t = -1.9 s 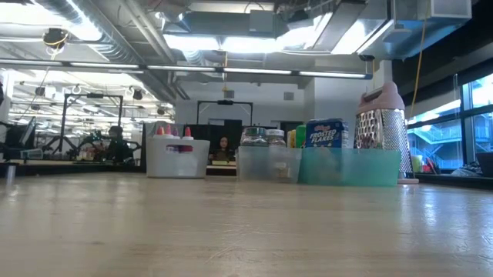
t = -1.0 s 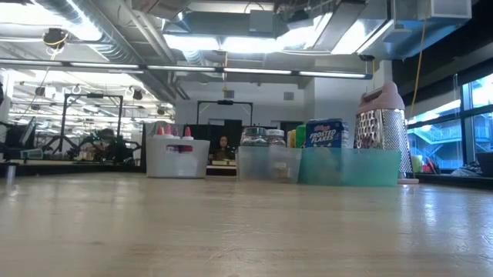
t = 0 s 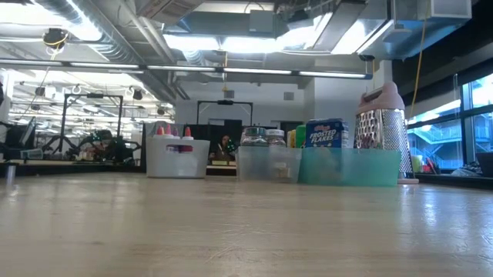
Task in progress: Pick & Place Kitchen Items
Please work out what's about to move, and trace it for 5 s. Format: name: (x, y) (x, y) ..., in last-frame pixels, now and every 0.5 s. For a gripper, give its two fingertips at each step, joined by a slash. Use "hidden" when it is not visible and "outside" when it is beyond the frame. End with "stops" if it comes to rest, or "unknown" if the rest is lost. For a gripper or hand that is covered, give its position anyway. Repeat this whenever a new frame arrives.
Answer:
light blue Rice Krispies box: (171, 5) (176, 8) (178, 8) (242, 9) (307, 9) hidden hidden (403, 6) (401, 14) (399, 22) (384, 17)
robot's left gripper: outside outside outside outside outside (199, 5)/outside (201, 34)/(190, 18) (195, 43)/(186, 26) (205, 45)/(196, 30) (218, 60)/(211, 46) (225, 54)/(219, 42)

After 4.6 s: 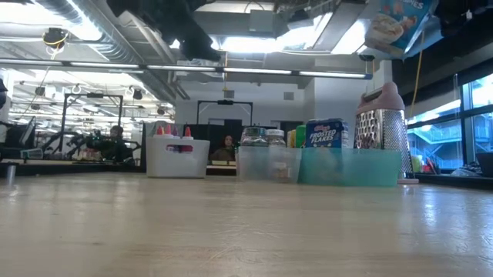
light blue Rice Krispies box: (398, 23) (380, 15) (362, 7) (348, 2) (350, 40) (353, 79) (354, 110) (354, 135) (355, 146) (357, 150) (357, 151)
robot's left gripper: (219, 59)/(212, 45) (225, 53)/(219, 40) (224, 55)/(218, 42) (221, 60)/(216, 47) (208, 74)/(202, 61) (205, 78)/(197, 68) (204, 79)/(196, 68) (203, 77)/(195, 66) (201, 80)/(193, 68) (200, 81)/(193, 69) (198, 83)/(191, 70)
robot's right gripper: outside/(415, 2) outside outside outside (337, 29)/(340, 35) (349, 59)/(354, 66) (349, 93)/(355, 97) (348, 117)/(355, 120) (343, 132)/(351, 134) (339, 133)/(351, 135) (334, 110)/(348, 114)

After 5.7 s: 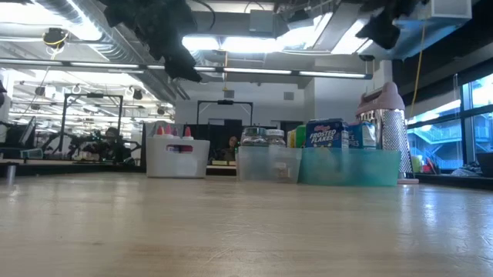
robot's left gripper: (200, 80)/(194, 65) (220, 51)/(209, 32) (222, 48)/(210, 32) (218, 44)/(204, 24) (210, 52)/(195, 31) (209, 49)/(193, 26) (208, 42)/(189, 18) (203, 47)/(183, 22) stops
robot's right gripper: (358, 13)/(353, 39) outside outside outside outside outside outside outside outside outside outside

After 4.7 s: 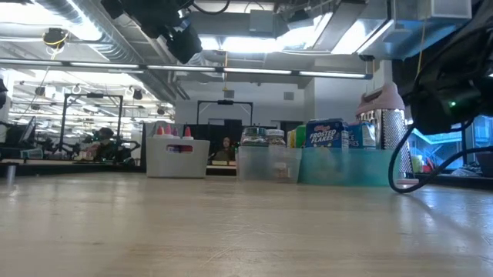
robot's left gripper: (200, 49)/(180, 24) (195, 52)/(175, 27) (192, 55)/(171, 29) (186, 55)/(164, 27) (185, 56)/(163, 27) (190, 54)/(170, 25) (190, 54)/(170, 25) outside outside outside outside
robot's right gripper: outside outside outside outside outside outside (344, 2)/(350, 33) outside outside outside outside

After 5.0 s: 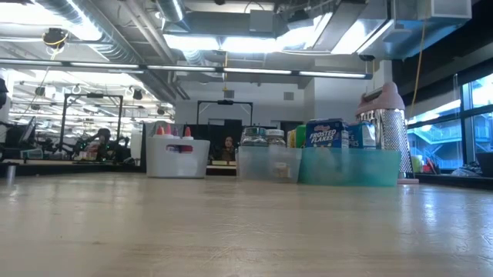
robot's left gripper: outside outside outside outside outside outside outside (170, 47)/(164, 52) (167, 104)/(158, 106) (166, 120)/(157, 121) (165, 122)/(155, 123)

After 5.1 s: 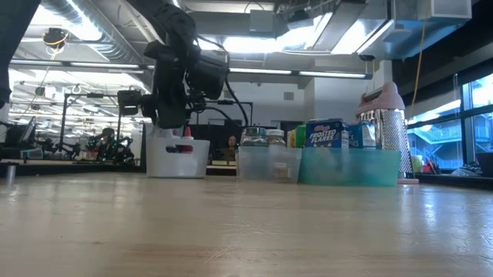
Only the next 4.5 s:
glue bottle with green cap: (165, 132) (167, 143) (168, 146) stops
robot's left gripper: (164, 123)/(155, 124) (165, 130)/(154, 130) (165, 132)/(152, 133) (170, 128)/(157, 129) (201, 84)/(190, 88) (175, 23)/(172, 20) (128, 38)/(118, 17) outside outside outside

